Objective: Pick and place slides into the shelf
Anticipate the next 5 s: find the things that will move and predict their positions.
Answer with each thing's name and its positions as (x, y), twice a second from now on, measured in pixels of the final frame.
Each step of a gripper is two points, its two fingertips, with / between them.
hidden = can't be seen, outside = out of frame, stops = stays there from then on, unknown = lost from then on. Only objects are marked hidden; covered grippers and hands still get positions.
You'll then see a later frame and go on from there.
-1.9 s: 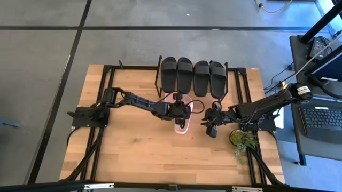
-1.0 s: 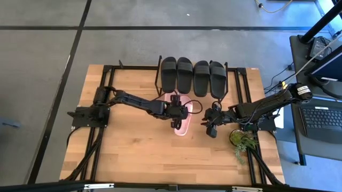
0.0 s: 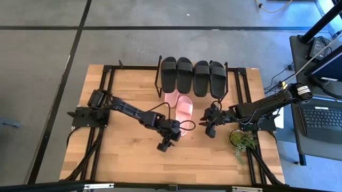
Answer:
pink slide sandal: (184, 116) (185, 111) (188, 99) (189, 94) stops
robot's left gripper: (178, 139)/(175, 146) (181, 130)/(179, 136) (184, 115)/(183, 122) (181, 113)/(181, 119) (177, 115)/(175, 122) (165, 111)/(164, 118) (153, 106)/(153, 113) (148, 107)/(148, 113) (148, 106)/(148, 113) (147, 106)/(146, 113) (142, 102)/(141, 108)
robot's right gripper: (199, 124)/(200, 120) (199, 124)/(200, 120) (199, 124)/(200, 120) (199, 124)/(200, 120) (198, 111)/(200, 108) stops

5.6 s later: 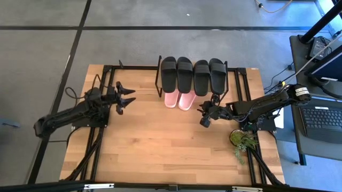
robot's left gripper: (136, 92)/(136, 98) (132, 88)/(134, 94) (131, 86)/(133, 91) stops
robot's right gripper: (198, 109)/(199, 106) (198, 109)/(199, 106) (198, 106)/(200, 103) (204, 100)/(206, 97) (210, 100)/(212, 97) (216, 102)/(216, 99) (217, 104)/(218, 100) (215, 110)/(214, 106) stops

